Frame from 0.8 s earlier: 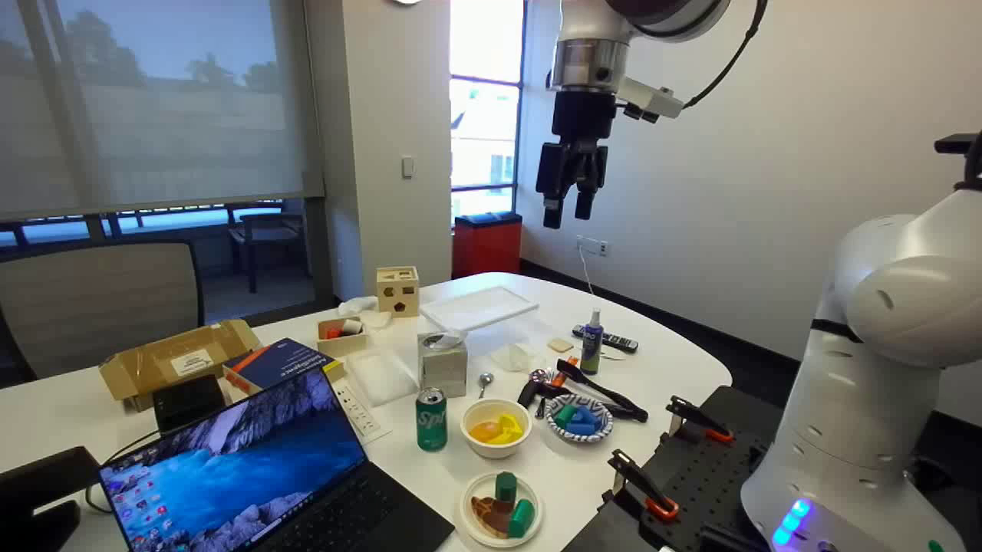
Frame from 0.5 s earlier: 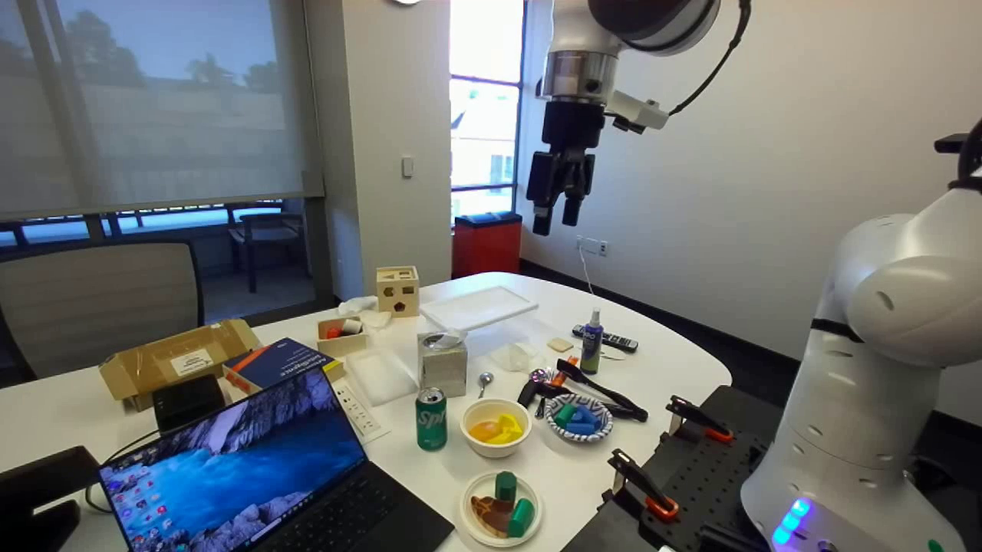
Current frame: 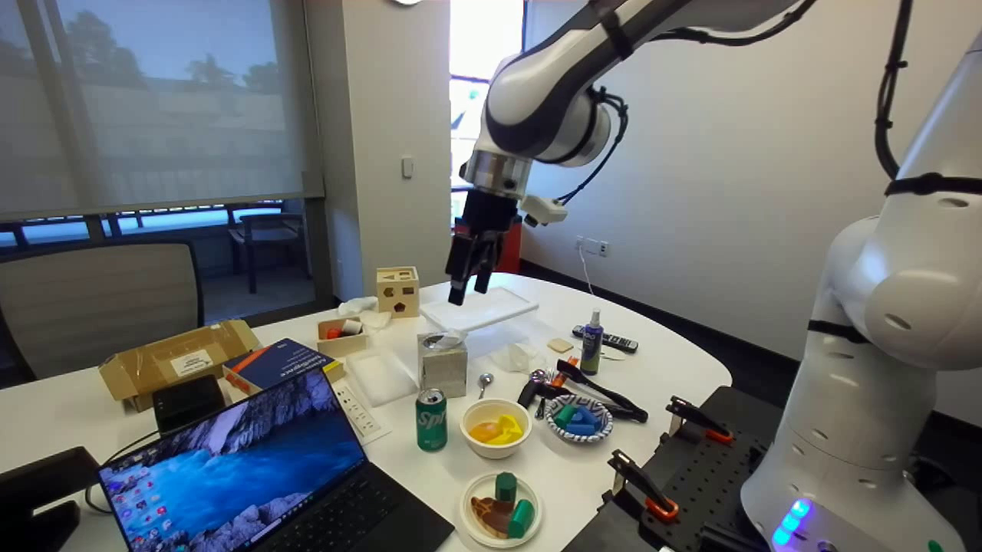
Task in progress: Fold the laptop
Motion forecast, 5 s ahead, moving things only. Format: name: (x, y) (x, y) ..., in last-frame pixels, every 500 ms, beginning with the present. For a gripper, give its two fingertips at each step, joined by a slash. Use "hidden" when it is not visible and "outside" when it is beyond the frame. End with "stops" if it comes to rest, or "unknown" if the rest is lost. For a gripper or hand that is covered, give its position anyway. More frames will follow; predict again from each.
gray laptop: (273, 481) (273, 481) (273, 481) (273, 481) (273, 481) (276, 480) (283, 478) (287, 479) (291, 483) (299, 492) (316, 504)
gripper: (478, 290)/(456, 301) (391, 343)/(374, 364) (323, 356)/(308, 384) (278, 372)/(251, 401) (263, 378)/(233, 406) (283, 386)/(251, 411) (309, 384)/(279, 403) (320, 397)/(294, 408) (332, 409)/(310, 411) (347, 431)/(333, 421) (374, 454)/(370, 431)

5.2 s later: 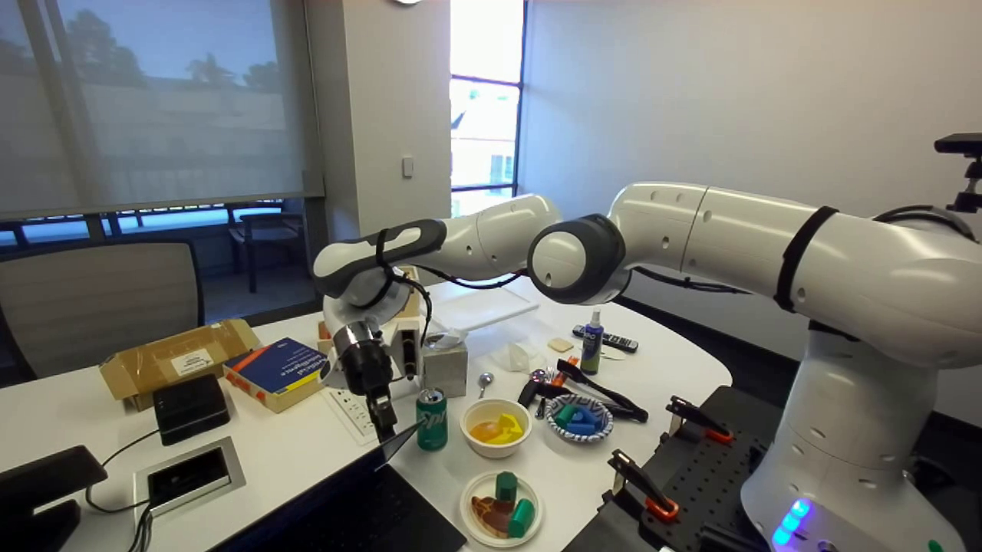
gray laptop: (324, 509) (345, 515) (358, 519) (362, 522) stops
gripper: (393, 457)/(389, 428) (427, 467)/(417, 438) (409, 486)/(395, 475) (407, 496)/(395, 498) (405, 494)/(395, 502) (400, 496)/(394, 512) (398, 496)/(394, 516) (395, 488)/(389, 507) (369, 430)/(359, 446) (356, 353)/(340, 367) (359, 288)/(334, 301)

